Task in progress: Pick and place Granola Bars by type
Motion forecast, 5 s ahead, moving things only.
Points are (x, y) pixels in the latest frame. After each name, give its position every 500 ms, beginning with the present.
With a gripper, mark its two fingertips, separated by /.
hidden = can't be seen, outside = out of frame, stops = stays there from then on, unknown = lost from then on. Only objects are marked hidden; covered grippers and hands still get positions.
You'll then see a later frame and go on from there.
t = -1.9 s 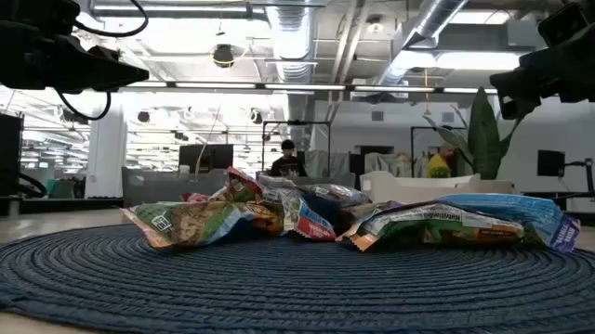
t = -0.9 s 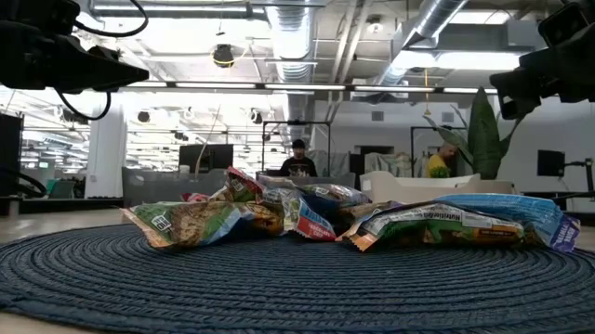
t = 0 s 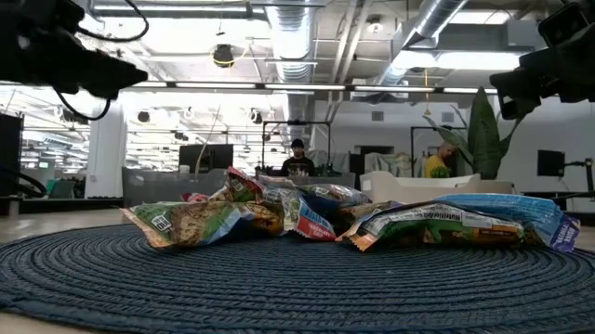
light blue granola bar with purple end: (502, 219) (502, 219) (502, 219) (502, 219) (502, 219) (502, 219) (508, 221) (512, 223) (443, 173) (400, 121) (416, 131)
robot's left gripper: (146, 78)/(135, 72) (148, 86)/(145, 64) (158, 28)/(154, 5) (214, 22)/(220, 1) (211, 57)/(220, 40) (196, 52)/(196, 32) (185, 61)/(183, 42) (184, 62)/(182, 43) (185, 62)/(183, 44) (190, 60)/(189, 42) (193, 62)/(193, 46)
robot's right gripper: (520, 65)/(493, 81) (520, 65)/(493, 81) (500, 31)/(479, 55) outside/(483, 15) (457, 59)/(457, 80) (453, 151)/(459, 164) (482, 207)/(490, 217) (481, 220)/(485, 225) (425, 176)/(425, 176) (395, 119)/(395, 119) (412, 131)/(413, 131)

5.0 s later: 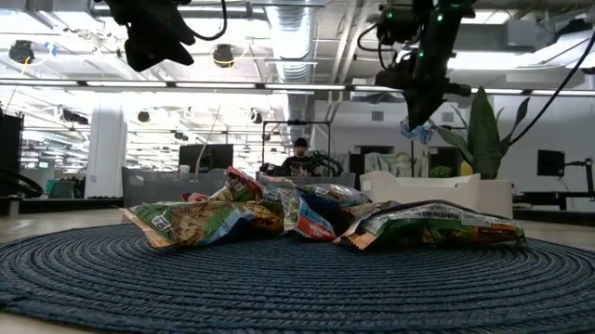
dark blue and silver granola bar: (329, 198) (329, 198) (329, 198) (329, 198) (329, 198) (329, 199) (320, 203) (311, 206) (298, 188) (333, 158) (389, 127)
tan and purple granola bar: (364, 212) (364, 212) (364, 212) (364, 212) (364, 212) (364, 212) (353, 210) (342, 208) stops
green granola bar with nutrition label: (431, 225) (431, 225) (431, 225) (431, 225) (431, 225) (431, 225) (421, 225) (411, 224) stops
green granola bar with oat picture: (205, 224) (205, 224) (205, 224) (205, 224) (205, 224) (205, 224) (199, 223) (193, 223) stops
red and blue chocolate chip granola bar: (303, 216) (303, 216) (303, 216) (303, 216) (303, 216) (303, 216) (296, 216) (289, 215) stops
red and green granola bar: (244, 188) (244, 188) (244, 188) (244, 188) (244, 188) (244, 188) (236, 188) (228, 188) stops
round navy woven placemat: (299, 276) (299, 276) (299, 276) (299, 276) (299, 276) (299, 276) (293, 275) (286, 275) stops
robot's left gripper: (193, 62)/(193, 46) (206, 64)/(210, 52) (218, 40)/(218, 23) (190, 40)/(186, 16) (169, 47)/(159, 24) (164, 52)/(153, 30) (165, 52)/(154, 30) (166, 52)/(155, 30) (169, 54)/(160, 33) (216, 40)/(214, 25) (235, 32)/(236, 17)
robot's right gripper: (412, 131)/(413, 131) (406, 137)/(413, 138) (391, 126)/(404, 133) (361, 98)/(380, 113) (331, 149)/(362, 167) (327, 188)/(357, 201) (321, 194)/(343, 204) (311, 208)/(320, 213) (310, 198)/(311, 198) (326, 148)/(326, 148) (394, 121)/(394, 121)

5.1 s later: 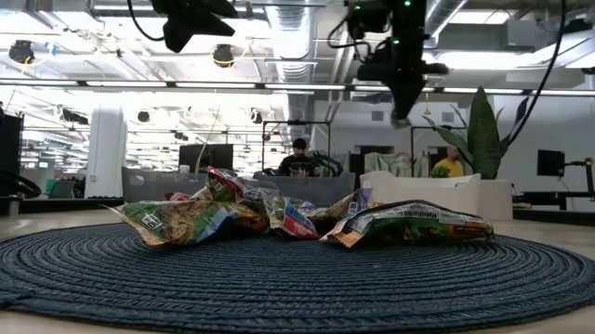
tan and purple granola bar: (340, 208) (340, 208) (340, 208) (340, 208) (340, 208) (340, 208) (340, 209) (337, 208) (334, 200) (315, 146) (342, 132)
blue and orange granola bar: (366, 213) (366, 213) (366, 213) (366, 213) (366, 213) (366, 213) (366, 213) hidden (353, 216) stops
green granola bar with oat picture: (192, 223) (192, 223) (192, 223) (192, 223) (192, 223) (192, 223) (192, 223) (180, 223) (175, 224) stops
red and green granola bar: (226, 188) (226, 188) (226, 188) (226, 188) (226, 188) (226, 188) (226, 188) (218, 188) (214, 188) stops
robot's left gripper: (235, 33)/(237, 18) (238, 33)/(242, 19) (238, 32)/(242, 18) (229, 18)/outside (194, 22)/outside (168, 21)/outside (166, 21)/outside (165, 22)/outside (165, 23)/outside (199, 27)/(193, 3) (237, 13)/outside
robot's right gripper: (402, 117)/(402, 117) (422, 137)/(422, 137) (406, 137)/(415, 137) (366, 102)/(377, 110) (358, 102)/(371, 118) (332, 157)/(347, 169) (344, 195)/(357, 200) (360, 219)/(370, 223) (354, 215)/(354, 215) (315, 138)/(315, 138) (364, 125)/(364, 125)

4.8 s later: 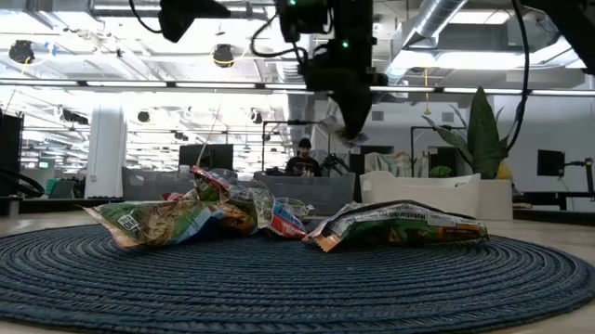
blue and orange granola bar: (353, 216) (353, 216) (353, 216) (353, 216) (353, 216) (353, 216) (353, 216) (356, 217) (355, 197) (332, 151) (326, 139)
robot's left gripper: (232, 14)/outside (241, 16)/(243, 0) (241, 22)/(245, 7) (242, 17)/(244, 0) (235, 48)/(238, 29) (251, 21)/(253, 1) (218, 46)/(218, 26) (211, 48)/(211, 27) (213, 48)/(212, 27) (239, 46)/(244, 32) (240, 44)/(249, 35)
robot's right gripper: (353, 137)/(353, 137) (394, 120)/(394, 120) (415, 137)/(418, 136) (375, 113)/(386, 119) (394, 57)/(400, 76) (402, 153)/(414, 166) (364, 175)/(380, 189) (363, 214)/(379, 221) (368, 217)/(373, 218) (317, 145)/(319, 146) (315, 135)/(317, 135)

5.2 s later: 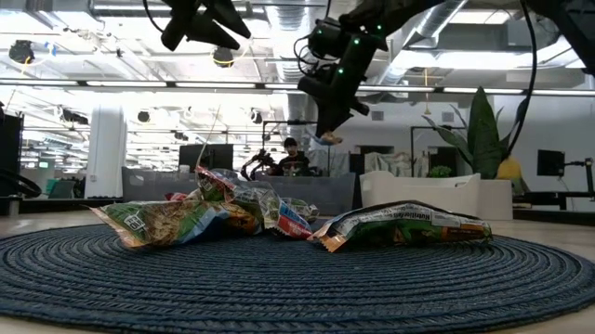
green granola bar with nutrition label: (402, 225) (402, 225) (402, 225) (402, 225) (402, 225) (396, 218) (367, 180) (339, 142) (316, 112) hidden hidden
robot's left gripper: (240, 47)/(249, 37) (242, 46)/(251, 37) (249, 40)/(254, 25) (224, 47)/(224, 29) (223, 45)/(222, 26) (223, 46)/(223, 26) (224, 45)/(224, 25) (238, 42)/(241, 25) (243, 47)/(250, 34) (241, 51)/(250, 40) (241, 53)/(249, 43)
robot's right gripper: (318, 135)/(320, 136) (314, 134)/(322, 137) (299, 119)/(309, 129) (363, 146)/(368, 155) (455, 156)/(425, 166) (418, 188)/(386, 192) (429, 252)/(404, 247) (354, 173)/(353, 175) (320, 125)/(323, 126) (325, 130)/(328, 132) (322, 129)/(329, 132)

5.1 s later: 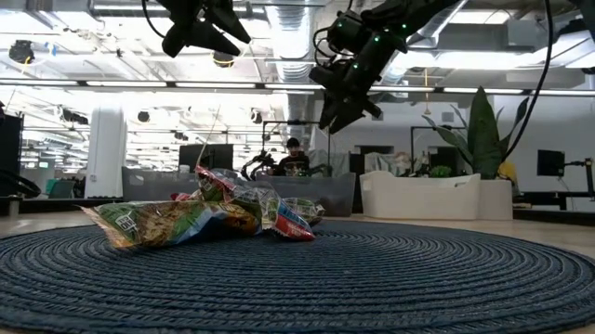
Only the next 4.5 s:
green granola bar with oat picture: (174, 224) (174, 224) (174, 224) (174, 224) (174, 224) (162, 224) (160, 222) (161, 222) (156, 221) (147, 219)
round navy woven placemat: (281, 277) (281, 277) (281, 277) (281, 277) (281, 277) (273, 274) (263, 270) (263, 269) (265, 270) (269, 271)
robot's left gripper: (241, 53)/(249, 43) (245, 46)/(250, 32) (207, 47)/(205, 26) (144, 28)/outside (186, 145)/(195, 111) (174, 246)/(190, 235) (237, 186)/(244, 180) (197, 183)/(211, 177) (187, 196)/(203, 190) (184, 222)/(198, 221)
robot's right gripper: (320, 127)/(329, 131) (316, 93)/(325, 105) (311, 62)/(321, 83) (346, 48)/(353, 73) outside/(408, 2) outside/(471, 19) outside/(468, 12) outside/(468, 11) stops

